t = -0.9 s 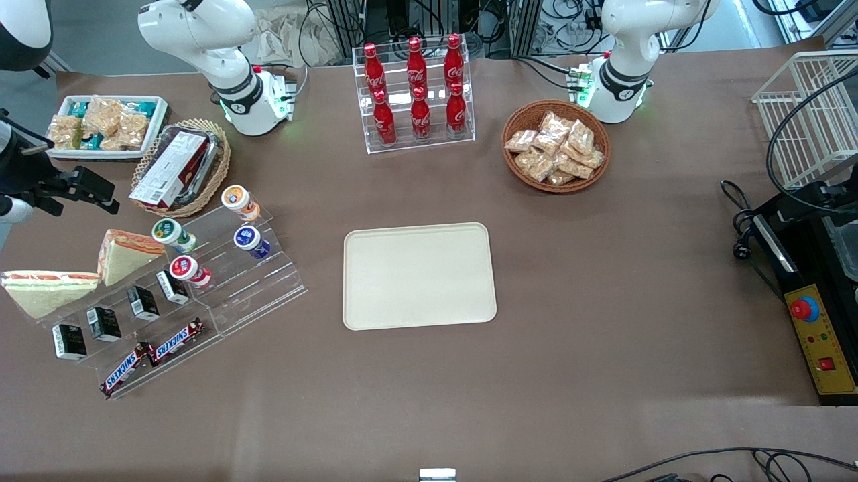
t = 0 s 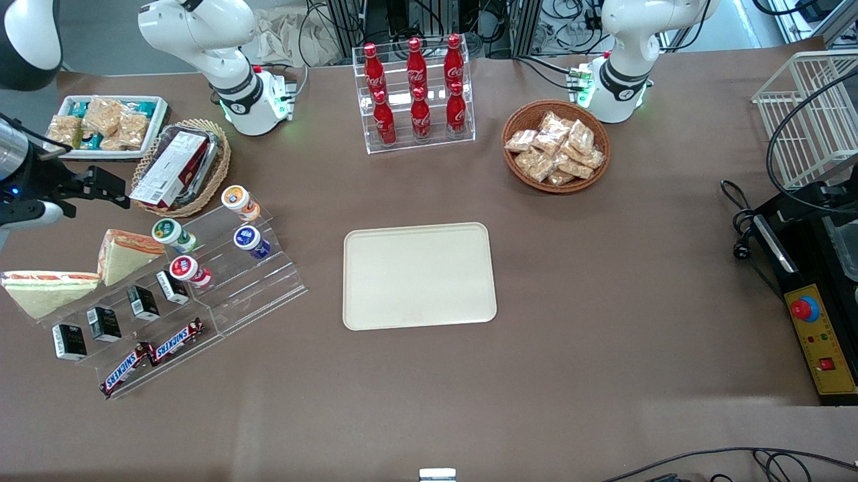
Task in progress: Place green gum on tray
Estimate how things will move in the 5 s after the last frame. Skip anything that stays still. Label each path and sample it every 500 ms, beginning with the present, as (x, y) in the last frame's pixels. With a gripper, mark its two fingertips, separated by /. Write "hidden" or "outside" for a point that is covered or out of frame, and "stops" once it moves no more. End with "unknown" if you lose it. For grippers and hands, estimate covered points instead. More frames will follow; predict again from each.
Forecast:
green gum bottle: (173, 234) (173, 234) (173, 234) (173, 234) (172, 235) (160, 233) (146, 210) (201, 199) (299, 204) (333, 223) (367, 243)
gripper: (78, 213)/(127, 205) (113, 229)/(156, 220) (134, 238)/(174, 228) (142, 241)/(181, 232) (156, 242)/(180, 236) (150, 242)/(174, 236) (107, 213)/(135, 207) (173, 192)/(203, 192) (275, 201)/(302, 205) (339, 227)/(362, 232) (354, 241)/(374, 246)

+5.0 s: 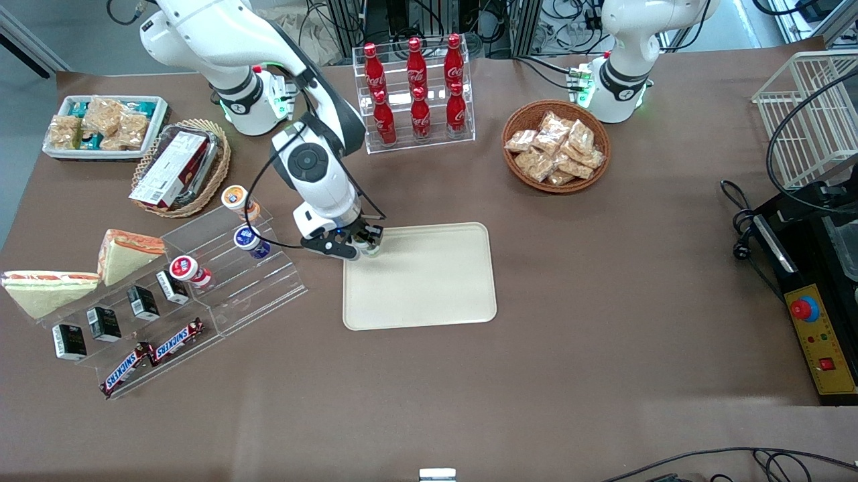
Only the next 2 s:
gripper: (355, 241)/(375, 246) (359, 243)/(382, 249) (353, 243)/(385, 251) (339, 231)/(375, 241) (270, 200)/(315, 210)

